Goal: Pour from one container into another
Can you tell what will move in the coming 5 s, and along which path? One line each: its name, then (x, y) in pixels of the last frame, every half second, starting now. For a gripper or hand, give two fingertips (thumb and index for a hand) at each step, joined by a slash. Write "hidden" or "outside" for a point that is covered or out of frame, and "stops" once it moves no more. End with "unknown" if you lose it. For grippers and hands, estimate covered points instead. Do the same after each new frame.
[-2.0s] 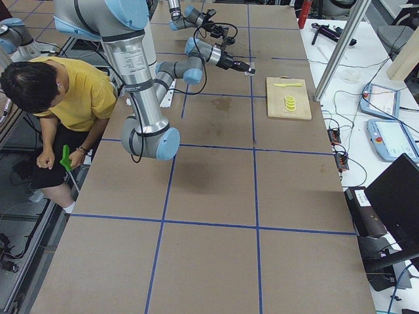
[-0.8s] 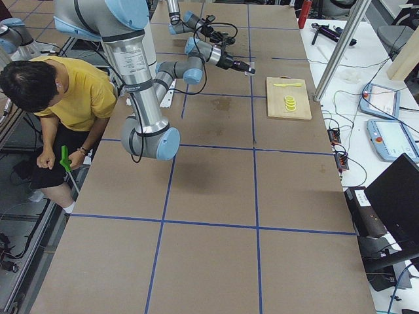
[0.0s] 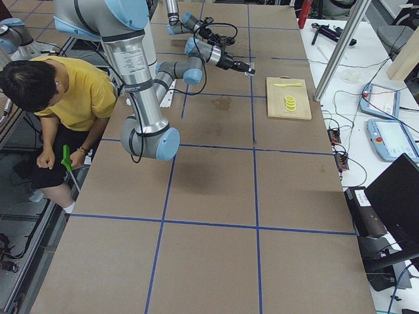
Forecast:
robot's left gripper: (223, 47)/(221, 49) (223, 48)/(221, 49) (222, 48)/(221, 49) (222, 49)/(221, 50) (222, 50)/(221, 51) (222, 50)/(221, 51) (223, 49)/(220, 52) (224, 45)/(218, 50) (225, 39)/(220, 45) (226, 36)/(220, 41) (228, 30)/(221, 36)

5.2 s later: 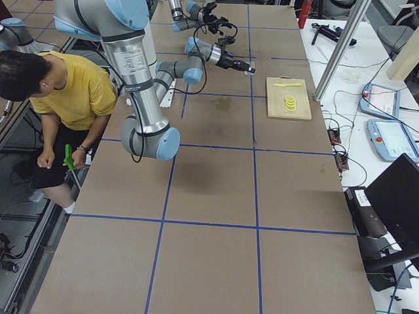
small clear glass cup: (250, 69) (250, 69) (250, 69) (250, 69) (250, 69) (250, 69) (250, 69) (249, 72) (248, 75) (244, 94) (239, 116)
hand on the left: (50, 168)/(46, 167) (50, 168)/(46, 167) (55, 165)/(50, 165) (68, 156)/(62, 161) (73, 154)/(66, 160) (71, 155)/(65, 161) stops
robot's left gripper: (233, 28)/(224, 35) (248, 21)/(239, 29) (261, 5)/(252, 15) outside/(257, 3) outside outside outside outside stops
robot's right gripper: (251, 72)/(255, 72) (251, 72)/(255, 72) (251, 73)/(255, 73) (251, 73)/(255, 73) (251, 73)/(255, 73) (251, 73)/(255, 73) (251, 73)/(255, 73) (251, 70)/(255, 70) (250, 77)/(254, 79) (247, 95)/(250, 99) (243, 115)/(244, 121)

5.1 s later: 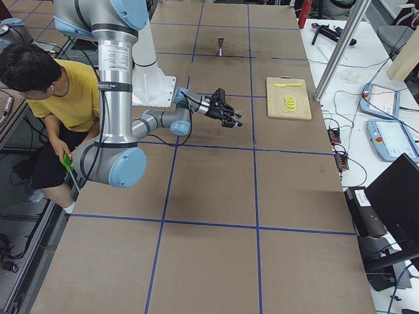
small clear glass cup: (238, 118) (232, 126) (226, 133) (220, 141) (219, 143) (218, 145) stops
hand on the left: (70, 156)/(64, 162) (68, 158)/(63, 163) (65, 159)/(62, 165) (63, 161)/(61, 166) (64, 163)/(62, 168) (64, 165)/(63, 170) (65, 166)/(64, 171) (65, 166)/(64, 171) outside outside outside
robot's right gripper: (242, 117)/(243, 124) (232, 131)/(232, 138) (225, 138)/(226, 145) (223, 141)/(224, 148) (221, 144)/(222, 151) (221, 146)/(222, 153) (218, 141)/(220, 154) (218, 137)/(221, 150) (220, 128)/(224, 141) (235, 132)/(240, 146) (251, 155)/(257, 170)

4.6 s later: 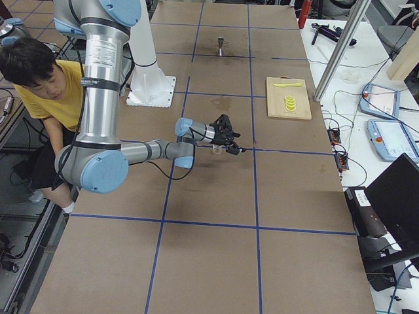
robot's left gripper: outside outside outside outside outside outside outside outside outside/(241, 0) outside/(231, 1) outside/(229, 1)
robot's right gripper: (240, 137)/(245, 150) (253, 163)/(259, 179) (245, 192)/(253, 212) (225, 205)/(228, 229) (223, 194)/(226, 217) (219, 192)/(222, 214) (203, 202)/(206, 225) (197, 205)/(199, 227) (191, 211)/(191, 234) (193, 211)/(193, 234) (195, 210)/(195, 233)

